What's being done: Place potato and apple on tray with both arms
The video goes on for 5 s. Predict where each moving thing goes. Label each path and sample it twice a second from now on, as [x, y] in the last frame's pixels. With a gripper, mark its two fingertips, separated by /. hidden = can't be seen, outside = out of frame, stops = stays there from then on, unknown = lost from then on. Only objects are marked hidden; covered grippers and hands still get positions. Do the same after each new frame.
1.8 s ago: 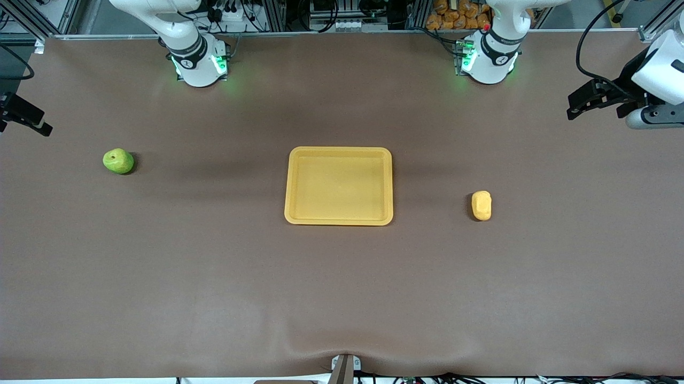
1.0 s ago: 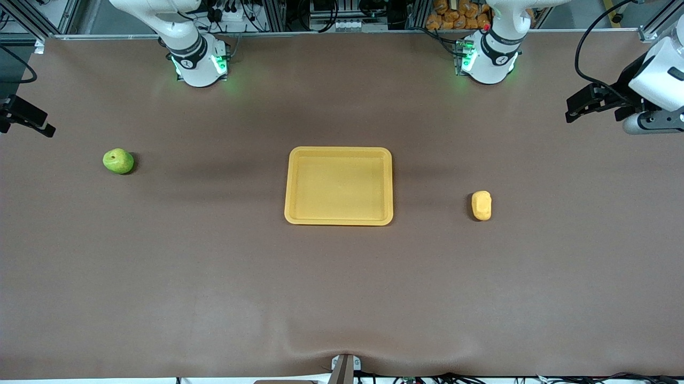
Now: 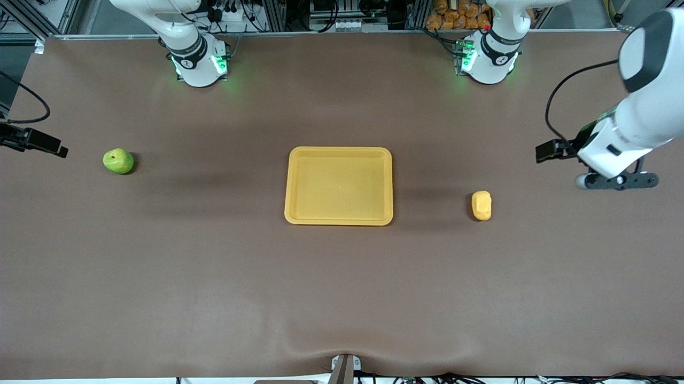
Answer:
yellow potato: [482, 205] [482, 205] [482, 205] [482, 205] [482, 205] [482, 205] [482, 205] [483, 205] [478, 207] [459, 209] [422, 204]
robot's left gripper: [542, 161]/[582, 160] [522, 180]/[557, 179] [506, 194]/[539, 194] [494, 203]/[524, 203] [485, 207]/[514, 207] [478, 208]/[506, 209] [475, 209]/[501, 210] [476, 210]/[497, 211] [472, 211]/[488, 212] [456, 216]/[472, 217] [416, 209]/[433, 209]
robot's right gripper: [25, 148]/[64, 153] [28, 155]/[65, 162] [31, 167]/[65, 174] [31, 176]/[63, 183] [40, 171]/[69, 178] [55, 173]/[82, 178] [81, 168]/[106, 172] [88, 164]/[113, 168] [95, 161]/[119, 165] [102, 160]/[126, 164] [106, 160]/[126, 164]

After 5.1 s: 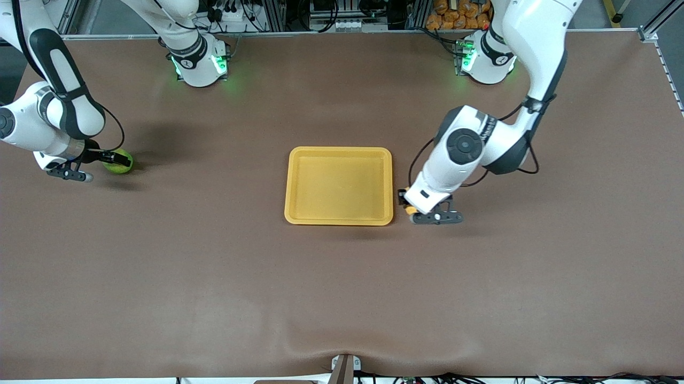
green apple: [119, 161] [112, 161] [99, 162] [90, 159] [110, 156] [130, 154] [157, 153] [196, 154] [239, 161] [280, 167] [289, 174]
yellow potato: [414, 203] [390, 199] [379, 193] stops
robot's left gripper: [408, 207]/[425, 207] [378, 203]/[395, 202] [366, 200]/[382, 199] [367, 195]/[383, 195] [369, 194]/[385, 193] [369, 195]/[387, 194] [375, 202]/[404, 198] [430, 204]/[466, 199] [497, 193]/[538, 187] [534, 167]/[578, 161] [562, 144]/[609, 141]
robot's right gripper: [106, 160]/[126, 164] [109, 158]/[129, 160] [86, 161]/[108, 163] [76, 158]/[99, 161] [98, 154]/[122, 160] [118, 152]/[143, 158] [141, 151]/[165, 160] [187, 148]/[212, 159] [233, 150]/[255, 163] [272, 162]/[291, 175] [280, 168]/[298, 182]

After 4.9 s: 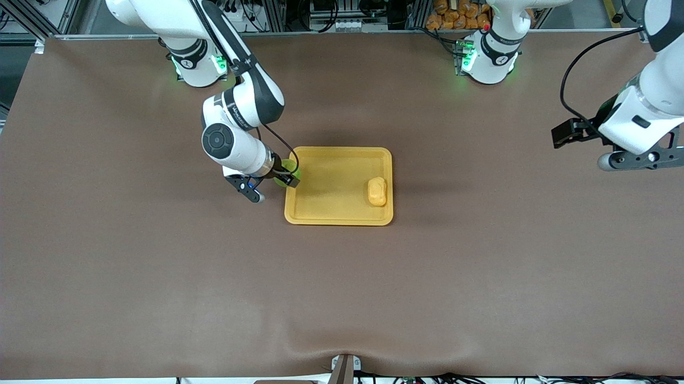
green apple: [286, 173] [299, 177] [303, 179] stops
robot's left gripper: [560, 147]/[605, 143] [563, 143]/[610, 139] [573, 130]/[621, 126] [581, 120]/[628, 118] [578, 117]/[625, 115] [575, 116]/[621, 115] [575, 115]/[621, 114] [574, 115]/[619, 112] [571, 114]/[617, 111] [573, 114]/[619, 111] [577, 114]/[623, 110]
robot's right gripper: [278, 167]/[296, 181] [291, 170]/[308, 185] [296, 173]/[312, 188] [297, 173]/[316, 191] [287, 167]/[308, 186] [269, 162]/[293, 182] [221, 154]/[245, 179] [182, 159]/[212, 181] [114, 170]/[151, 182] [71, 170]/[110, 178] [59, 169]/[98, 179]

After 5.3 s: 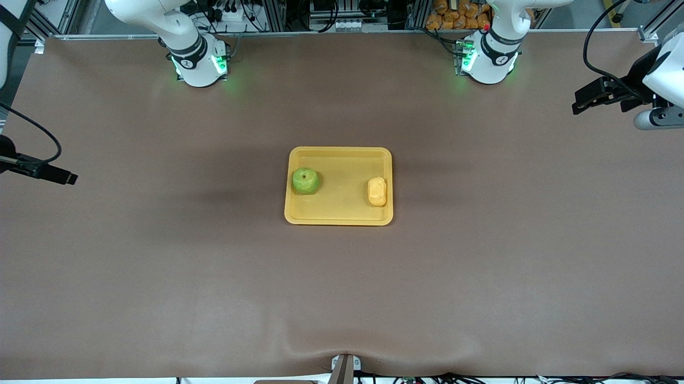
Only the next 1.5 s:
robot's right gripper: [36, 167]/[73, 180] [29, 175]/[65, 186] [18, 160]/[57, 168] [19, 135]/[57, 142]

